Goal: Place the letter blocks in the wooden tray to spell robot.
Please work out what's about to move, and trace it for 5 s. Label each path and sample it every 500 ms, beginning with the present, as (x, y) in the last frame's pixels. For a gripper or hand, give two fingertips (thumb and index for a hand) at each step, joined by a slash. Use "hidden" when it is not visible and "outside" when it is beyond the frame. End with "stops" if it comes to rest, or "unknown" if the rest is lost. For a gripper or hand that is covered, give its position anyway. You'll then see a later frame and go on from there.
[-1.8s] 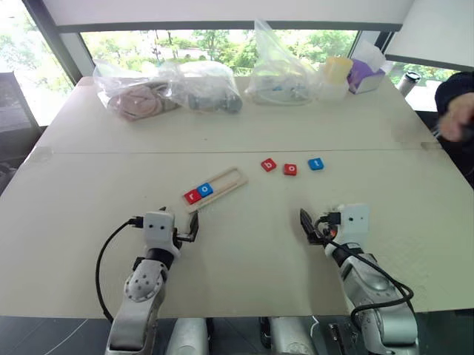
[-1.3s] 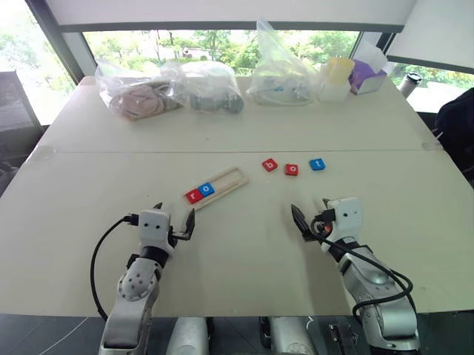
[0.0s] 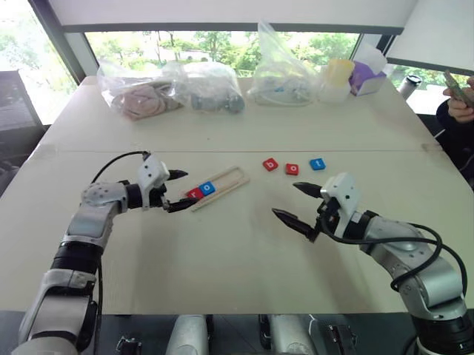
wooden tray: (217, 189) (218, 188) (218, 187) (230, 201) (248, 226) (263, 230) (270, 225) (268, 223) (255, 223) stops
red letter r block: (195, 195) (195, 194) (196, 193) (206, 205) (221, 224) (235, 227) (242, 221) (241, 220) (229, 221) (224, 222) (225, 221)
blue letter o block: (207, 189) (208, 188) (208, 188) (219, 201) (236, 223) (250, 227) (257, 221) (256, 220) (244, 220) (238, 220) (240, 220)
red letter b block: (270, 164) (270, 164) (270, 165) (272, 165) (275, 166) (278, 166) (280, 166) (275, 166) (262, 165) (257, 164) (258, 164)
red letter o block: (292, 169) (292, 169) (292, 170) (293, 170) (296, 171) (299, 171) (301, 171) (297, 170) (284, 169) hidden hidden
blue letter t block: (317, 163) (317, 164) (317, 165) (319, 165) (321, 166) (325, 167) (327, 167) (322, 166) (308, 163) (303, 161) (304, 162)
left gripper: (188, 174)/(200, 200) (191, 178)/(203, 203) (194, 182)/(206, 206) (206, 195)/(214, 220) (223, 213)/(226, 241) (237, 216)/(238, 244) (245, 210)/(246, 237) (241, 207)/(242, 237) (207, 211)/(210, 241) (188, 206)/(195, 236) (189, 194)/(201, 221)
right gripper: (271, 209)/(293, 184) (269, 208)/(291, 184) (267, 208)/(289, 184) (269, 206)/(291, 181) (273, 203)/(295, 178) (273, 203)/(295, 178) (274, 202)/(296, 178) (272, 201)/(294, 177) (264, 191)/(287, 170) (258, 181)/(278, 164) (254, 175)/(269, 161)
human hand on the left: (444, 91)/(450, 104) (446, 97)/(452, 108) (448, 103)/(453, 112) (451, 107)/(456, 115) (454, 110)/(459, 117) (458, 113)/(464, 120) (462, 114)/(466, 121) (456, 111)/(461, 119) (438, 104)/(445, 112) (431, 101)/(437, 110) (433, 102)/(439, 111)

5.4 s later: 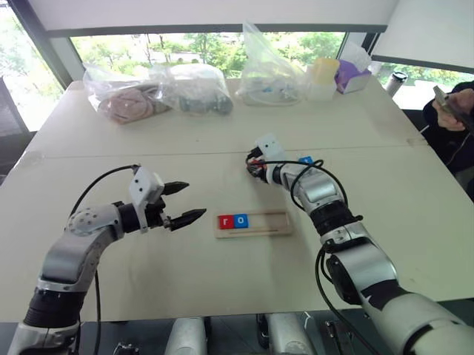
red letter b block: (258, 164) (297, 195) (324, 217) (326, 219) (326, 220) (326, 218) (296, 217) (264, 221) (261, 219) stops
left gripper: (190, 184)/(207, 210) (199, 181)/(216, 208) (206, 180)/(222, 207) (208, 179)/(224, 207) stops
right gripper: (250, 169)/(262, 160) (288, 196)/(302, 189) (315, 217)/(328, 206) (321, 223)/(328, 198) (325, 227)/(327, 198) (324, 226)/(326, 208) (295, 225)/(296, 208) (264, 229)/(264, 213) (261, 225)/(261, 207) (260, 212)/(262, 190) (259, 200)/(264, 172)
human hand on the left: (434, 103)/(441, 112) (440, 107)/(445, 115) (442, 107)/(448, 116) (443, 104)/(449, 114) (443, 102)/(450, 113) (441, 103)/(448, 113) (439, 102)/(446, 111) (439, 103)/(446, 112) (439, 103)/(446, 112) (441, 104)/(448, 114) (443, 105)/(450, 115)
human hand on the right: (450, 97)/(456, 108) (455, 100)/(460, 110) (457, 101)/(461, 112) (459, 99)/(461, 113) (459, 99)/(461, 113) (457, 100)/(461, 113) (456, 98)/(459, 112) (457, 99)/(459, 113) (457, 99)/(458, 114) (458, 101)/(457, 116) (459, 102)/(455, 119)

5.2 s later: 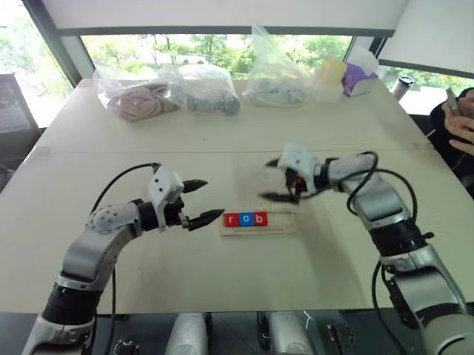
red letter o block: hidden (290, 169) (289, 169) (296, 169) (320, 202) (326, 216) (327, 217) (327, 218) (323, 217) (304, 216) (283, 217)
left gripper: (208, 183)/(225, 210) (209, 182)/(225, 210) (209, 181)/(226, 209) (211, 181)/(228, 209) (214, 184)/(231, 210) (216, 181)/(233, 209) stops
right gripper: (258, 195)/(264, 165) (268, 170)/(286, 152) (273, 171)/(294, 160) (288, 174)/(301, 164) (312, 205)/(325, 198) (315, 213)/(333, 199) (319, 222)/(327, 195) (323, 231)/(324, 202) (319, 227)/(321, 207) (302, 224)/(303, 208) (281, 225)/(281, 209)

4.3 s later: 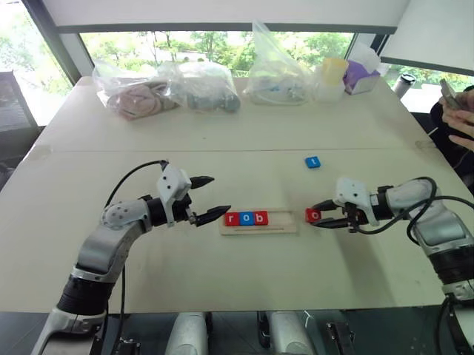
red letter o block: (313, 215) (292, 216) (279, 217) (278, 218) (278, 217) (277, 216) (275, 216) (272, 217) stops
blue letter t block: (313, 162) (313, 162) (314, 162) (314, 162) (314, 163) (313, 162) (312, 162) (312, 162) (311, 162) (315, 167) (319, 171)
right gripper: (310, 223)/(312, 207) (289, 225)/(290, 208) (275, 227)/(276, 208) (273, 228)/(273, 201) (276, 224)/(277, 194) (284, 217)/(286, 186) (285, 214)/(287, 184) (283, 209)/(286, 180) (289, 179)/(302, 154) (299, 178)/(313, 161) (309, 177)/(323, 167)
human hand on the left: (441, 100)/(447, 109) (442, 102)/(448, 111) (443, 104)/(448, 113) (444, 104)/(449, 112) (442, 100)/(448, 110) (440, 99)/(446, 109) (442, 96)/(444, 107) (445, 95)/(444, 105) (440, 96)/(444, 106) (446, 96)/(447, 106) (451, 95)/(450, 106)
human hand on the right: (457, 95)/(456, 113) (458, 98)/(456, 115) (459, 99)/(455, 116) (459, 98)/(455, 114) (460, 97)/(458, 113) (458, 94)/(459, 110) (458, 88)/(461, 107) (460, 87)/(461, 106) (456, 90)/(455, 106) (461, 90)/(460, 106) (466, 90)/(466, 106)

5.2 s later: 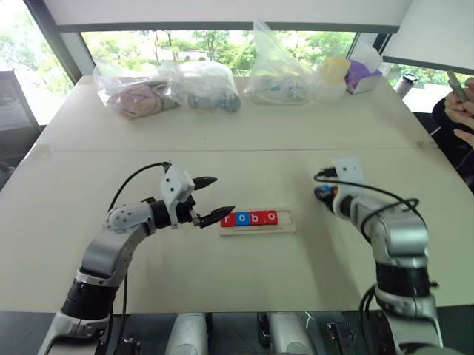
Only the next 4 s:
blue letter t block: (324, 191) (326, 204) (328, 216) (327, 218) (326, 218) (300, 215) (289, 216) stops
left gripper: (218, 179)/(236, 207) (220, 181)/(237, 208) (222, 182)/(238, 210) (222, 183)/(237, 211) (222, 184)/(236, 215) (221, 191)/(232, 223) stops
right gripper: (315, 194)/(330, 187) (317, 203)/(331, 187) (318, 213)/(332, 186) (324, 228)/(330, 202) (323, 226)/(326, 209) (299, 223)/(299, 207) (287, 224)/(287, 207) (284, 228)/(282, 203) (284, 231)/(280, 198)

